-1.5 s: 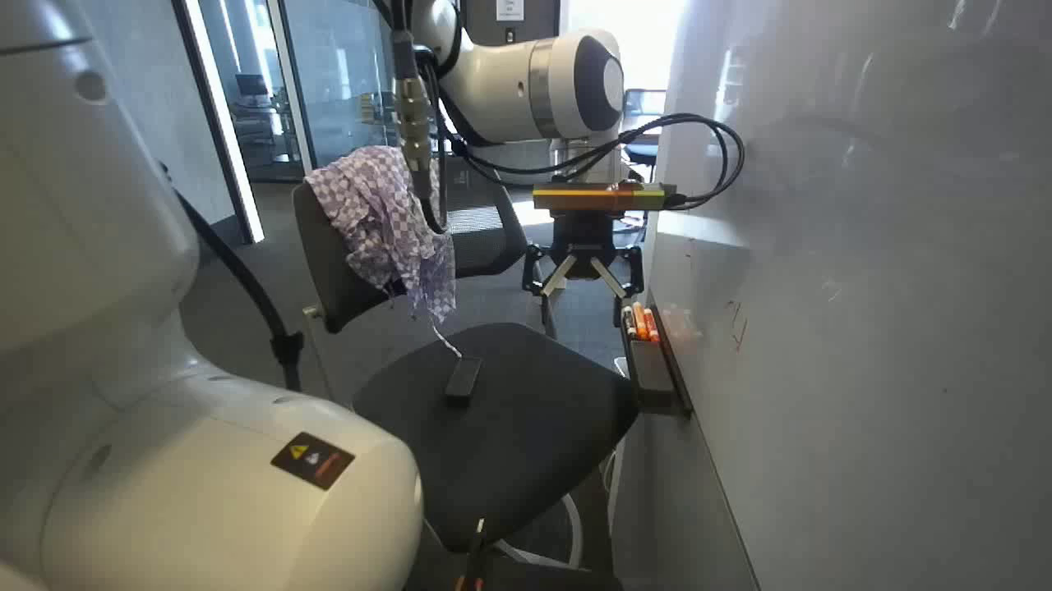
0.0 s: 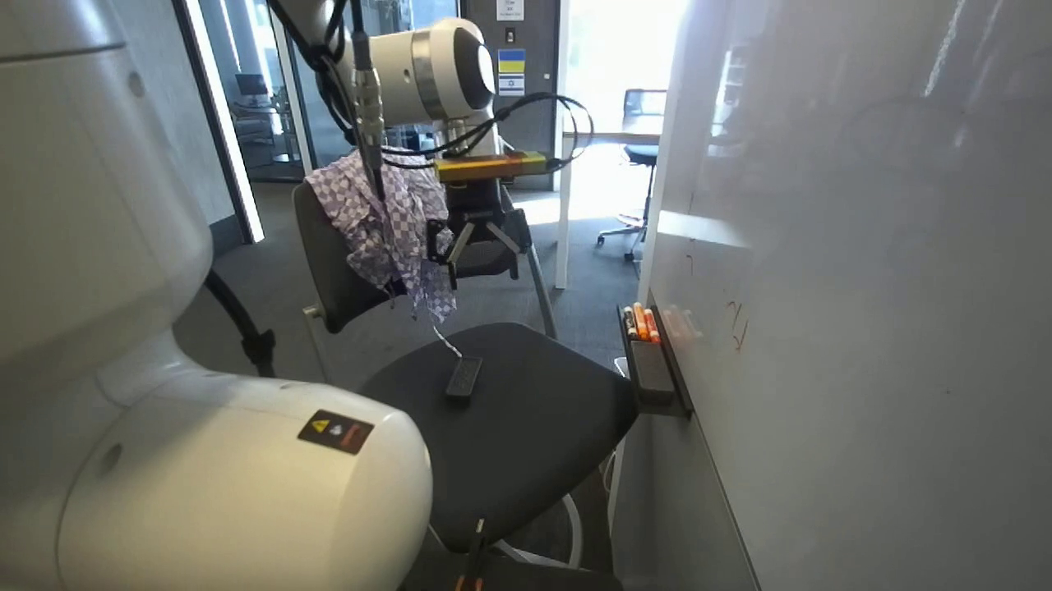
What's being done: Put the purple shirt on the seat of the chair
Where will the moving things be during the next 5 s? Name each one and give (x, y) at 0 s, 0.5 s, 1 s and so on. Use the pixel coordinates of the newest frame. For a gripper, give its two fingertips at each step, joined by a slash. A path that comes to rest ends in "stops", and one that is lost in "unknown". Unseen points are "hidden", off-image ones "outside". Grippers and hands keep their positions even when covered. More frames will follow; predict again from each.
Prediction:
purple checked shirt: (393, 223) (393, 223) (393, 223) (393, 223) (399, 225) (407, 225) (416, 219) (434, 204) (489, 197) (564, 260) (523, 330)
dark navy garment: hidden hidden hidden hidden hidden hidden (390, 236) (398, 230) (409, 223) (437, 330) (441, 340)
gripper: (515, 279)/(459, 289) (449, 226)/(402, 240) (409, 209)/(369, 224) (385, 198)/(356, 219) (383, 203)/(360, 227) (392, 218)/(383, 227) (405, 213)/(402, 215) (433, 170)/(430, 173) (511, 134)/(507, 137) (576, 158)/(571, 161) (520, 223)/(516, 225)

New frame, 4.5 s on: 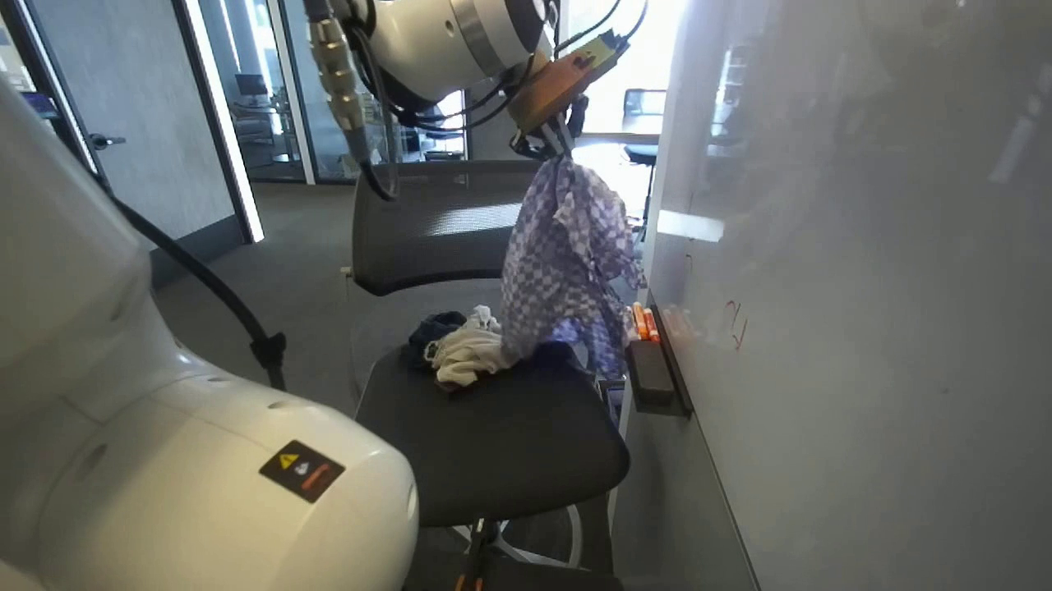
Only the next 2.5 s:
purple checked shirt: (569, 266) (522, 330) (516, 327) (507, 356) (518, 367) (526, 374)
gripper: (570, 165)/(566, 168) (521, 224)/(516, 227) (502, 217)/(498, 219) (504, 282)/(498, 284) (511, 274)/(481, 281) (529, 241)/(479, 250)

